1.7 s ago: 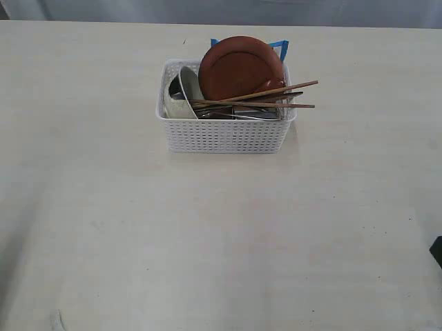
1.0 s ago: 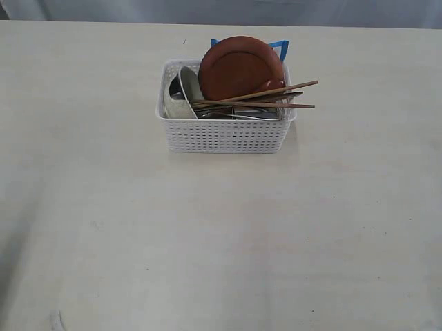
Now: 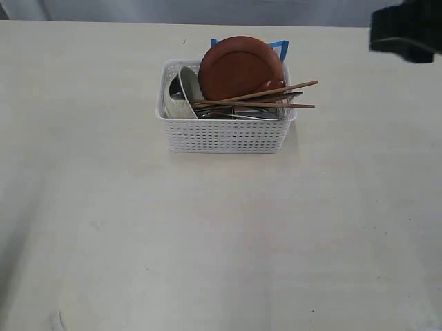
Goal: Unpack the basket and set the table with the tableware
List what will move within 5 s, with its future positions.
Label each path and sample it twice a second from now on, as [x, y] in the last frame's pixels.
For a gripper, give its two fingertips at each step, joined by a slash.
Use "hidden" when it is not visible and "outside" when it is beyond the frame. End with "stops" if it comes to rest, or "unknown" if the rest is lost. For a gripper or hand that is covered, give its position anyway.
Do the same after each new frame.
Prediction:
metal fork: [238, 109] [238, 109] [238, 109] [238, 109] [238, 109] [240, 109] [247, 107] [252, 95] [258, 75] [249, 81] [240, 87]
wooden chopstick: [256, 94] [256, 94] [256, 94] [256, 94] [256, 94] [255, 96] [255, 105] [259, 94] [262, 81] [257, 93] [251, 104]
robot's right gripper: [368, 44]/[406, 41] [271, 135]/[296, 123] [264, 124]/[287, 111] [265, 120]/[287, 107] [265, 130]/[286, 116] [272, 130]/[287, 118] [276, 120]/[279, 118] [278, 118]/[279, 117] [284, 94]/[285, 93] [262, 80]/[263, 79] [237, 81]/[238, 80]

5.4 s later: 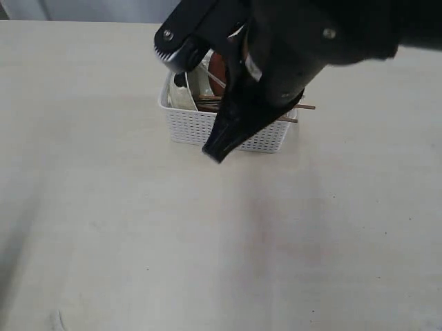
metal fork: [233, 92] [222, 185] [181, 189] [193, 204] [189, 206] [189, 206] [188, 206] [185, 211] [175, 205] [182, 207] [183, 208]
robot's right gripper: [250, 109]/[251, 107] [259, 211]/[260, 210] [239, 210]/[239, 208] [247, 226]/[244, 202] [203, 234]/[212, 200] [168, 226]/[187, 200] [171, 217]/[185, 193] [177, 207]/[179, 204] [171, 194]/[174, 194] [182, 195]/[185, 195] [167, 182]/[198, 177]

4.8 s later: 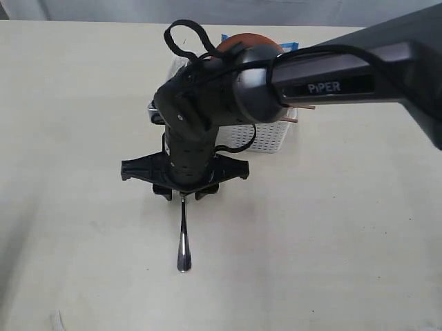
wooden chopstick: [247, 113] [247, 113] [247, 113] [247, 113] [246, 112] [244, 112] [244, 112] [247, 108] [250, 102] [252, 83] [278, 51]
robot's right gripper: [169, 194]/[198, 193] [162, 143]/[193, 131] [212, 82]/[240, 68] [268, 97]/[295, 80] [272, 120]/[289, 99] [271, 101]/[288, 79] [236, 113]/[256, 95] [263, 127]/[282, 107] [274, 116]/[276, 113] [280, 99]/[282, 96] [295, 61]/[298, 58]

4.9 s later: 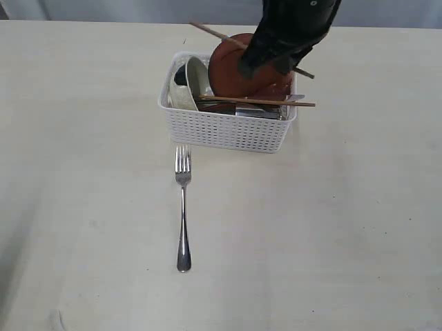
wooden chopstick: [252, 50] [381, 56] [370, 133] [362, 181] [357, 184] stops
robot's right gripper: [284, 67]/[287, 64] [404, 91]/[410, 89] [387, 207]/[392, 207] [367, 213]/[397, 208] [350, 162]/[378, 154] [276, 97]/[300, 84] [298, 111]/[323, 89] [303, 122]/[319, 106] [310, 116]/[313, 113] [328, 79]/[331, 76] [358, 35]/[362, 32]

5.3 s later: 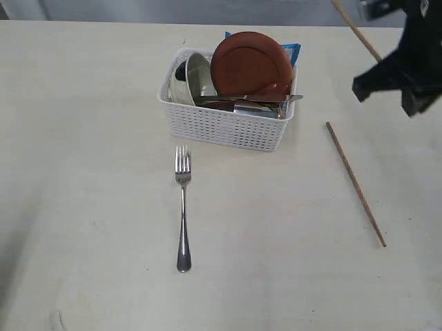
wooden chopstick: [375, 54] [375, 167] [370, 174] stops
metal table knife: [247, 98] [247, 98] [247, 98] [247, 98] [247, 98] [247, 98] [247, 98] [247, 93] [250, 81] [262, 65] [274, 49]
robot's right gripper: [411, 112]/[415, 110] [413, 218]/[416, 217] [408, 228]/[411, 226] [392, 228]/[421, 217] [314, 122]/[336, 101] [297, 105]/[309, 76] [283, 114]/[293, 87] [284, 107]/[294, 80] [289, 94]/[289, 93] [297, 79]/[298, 78] [319, 66]/[320, 65]

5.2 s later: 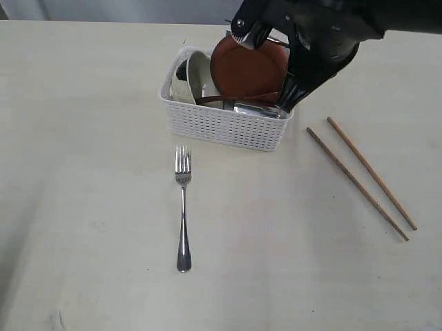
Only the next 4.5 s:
metal table knife: [278, 42] [222, 76] [165, 110] [108, 143] [87, 176] [84, 189] [86, 193] stops
robot's right gripper: [321, 61]/[322, 60] [260, 94]/[260, 93] [217, 103]/[218, 102] [134, 109]/[136, 108] [117, 164]/[118, 165] [116, 170]/[141, 178] [125, 157]/[150, 162] [149, 133]/[165, 134] [165, 39]/[165, 39] [262, 32]/[262, 32]

